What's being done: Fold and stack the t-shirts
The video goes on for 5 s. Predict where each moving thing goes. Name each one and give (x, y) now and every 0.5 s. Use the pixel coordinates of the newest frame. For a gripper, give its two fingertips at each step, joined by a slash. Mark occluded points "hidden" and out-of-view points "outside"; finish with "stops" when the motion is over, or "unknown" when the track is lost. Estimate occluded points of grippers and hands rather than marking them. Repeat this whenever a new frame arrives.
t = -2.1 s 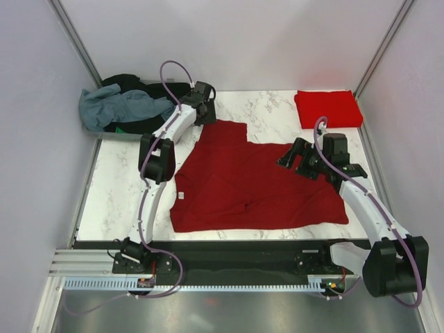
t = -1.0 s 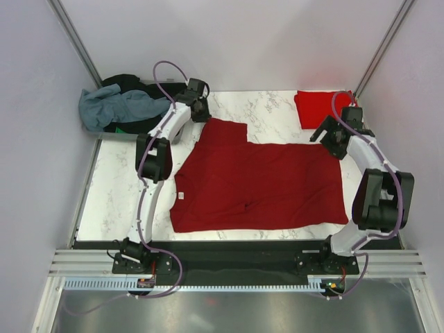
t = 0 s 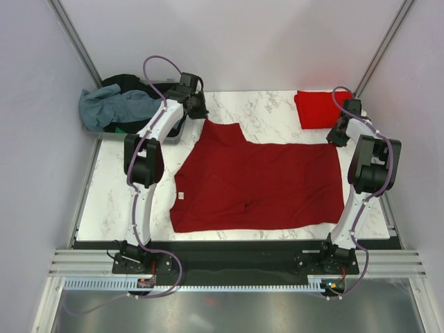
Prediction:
dark red t-shirt: (254, 183) (254, 184) (257, 187) (258, 192) (258, 196) (258, 198) (258, 199) (258, 199) (258, 200) (258, 200) (263, 195)
robot's left gripper: (207, 117)/(207, 117) (205, 118)/(205, 118) (190, 138)/(190, 138) (185, 161)/(185, 161) (186, 171)/(186, 171) (178, 176)/(178, 176) (175, 200)/(181, 197) (180, 202)/(190, 197) (194, 195)/(202, 190) (199, 196)/(207, 192) (210, 187)/(218, 183)
robot's right gripper: (331, 143)/(335, 145) (330, 141)/(330, 141) (333, 150)/(333, 150) (338, 153)/(338, 153) (345, 159)/(345, 159) (342, 164)/(342, 164) (338, 169)/(346, 188) (290, 151)/(305, 163) (284, 180)/(301, 191) (278, 184)/(297, 193) (275, 188)/(295, 194)

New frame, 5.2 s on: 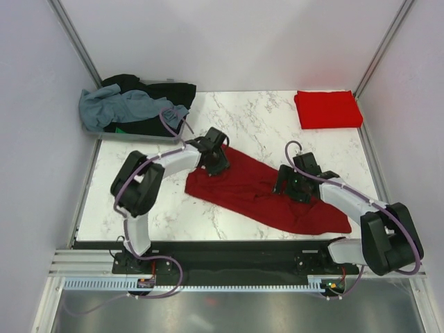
dark red t-shirt: (266, 192) (257, 184) (250, 187) (251, 177) (253, 156) (254, 151) (254, 151) (254, 151) (253, 147) (247, 156) (243, 158)
robot's left gripper: (219, 173)/(227, 169) (240, 125)/(248, 120) (208, 112)/(220, 108) (182, 184)/(193, 181) (182, 191)/(193, 189) (204, 197)/(214, 195) (230, 212)/(239, 211) (231, 208)/(240, 207) (240, 199)/(240, 199) (221, 205)/(221, 205) (219, 211)/(219, 211)
robot's right gripper: (272, 192)/(291, 199) (231, 181)/(248, 190) (224, 147)/(243, 152) (221, 151)/(238, 153) (237, 107)/(250, 117) (240, 109)/(257, 119) (282, 182)/(301, 190) (281, 199)/(295, 205) (285, 200)/(285, 200) (281, 208)/(281, 208) (266, 202)/(266, 202)

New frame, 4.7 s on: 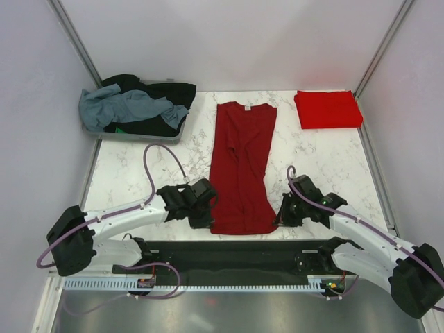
dark red t-shirt: (243, 169) (243, 149) (242, 145) (242, 144) (242, 144) (242, 144) (242, 144) (243, 138) (241, 140) (237, 164) (235, 159)
robot's left gripper: (212, 225)/(212, 225) (222, 183)/(222, 183) (220, 143)/(220, 143) (221, 135)/(223, 135) (207, 133)/(223, 125) (196, 183)/(211, 177) (204, 181)/(216, 175) (216, 177)/(216, 177) (211, 157)/(211, 157) (209, 201)/(209, 201) (209, 176)/(209, 176)
robot's right gripper: (273, 224)/(273, 224) (261, 179)/(261, 179) (269, 148)/(269, 148) (264, 141)/(264, 141) (263, 127)/(281, 133) (260, 182)/(272, 186) (260, 180)/(265, 182) (263, 177)/(263, 177) (276, 151)/(276, 151) (269, 194)/(269, 194) (264, 170)/(264, 170)

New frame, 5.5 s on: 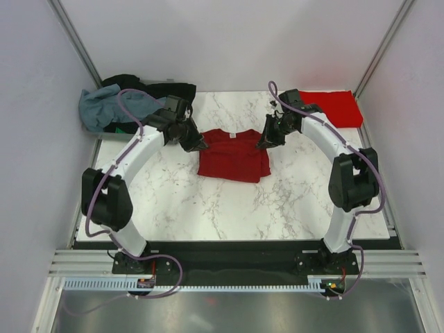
dark red t-shirt: (234, 155) (233, 146) (232, 144) (232, 145) (230, 147) (230, 147) (230, 147) (232, 146) (258, 141) (298, 118) (317, 104)
robot's left gripper: (207, 147)/(207, 147) (207, 126)/(209, 125) (200, 117)/(212, 106) (218, 158)/(231, 151) (205, 165)/(220, 161) (174, 149)/(195, 146) (154, 181)/(176, 178) (149, 185)/(172, 182) (145, 185)/(168, 181) stops
robot's right gripper: (258, 147)/(258, 147) (252, 129)/(253, 129) (248, 115)/(262, 123) (239, 159)/(249, 164) (246, 173)/(257, 178) (250, 133)/(265, 138) (250, 137)/(263, 143) (246, 142)/(246, 142) (270, 130)/(270, 130) (307, 96)/(307, 96) (325, 86)/(325, 86)

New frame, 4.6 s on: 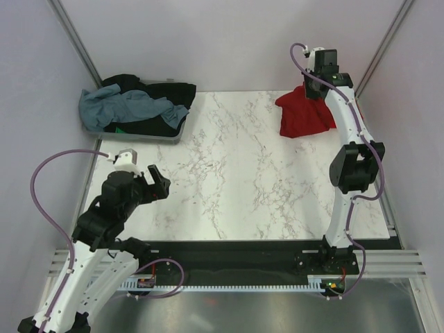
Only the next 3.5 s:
dark red t-shirt: (307, 112) (320, 101) (320, 105) (322, 107) stops
robot's right gripper: (311, 93)/(311, 93) (329, 81)/(329, 81) (330, 87)/(330, 87) (338, 84)/(339, 84) (338, 80)/(359, 85) (321, 82)/(339, 92) (244, 189)/(261, 188) (250, 198)/(269, 200)

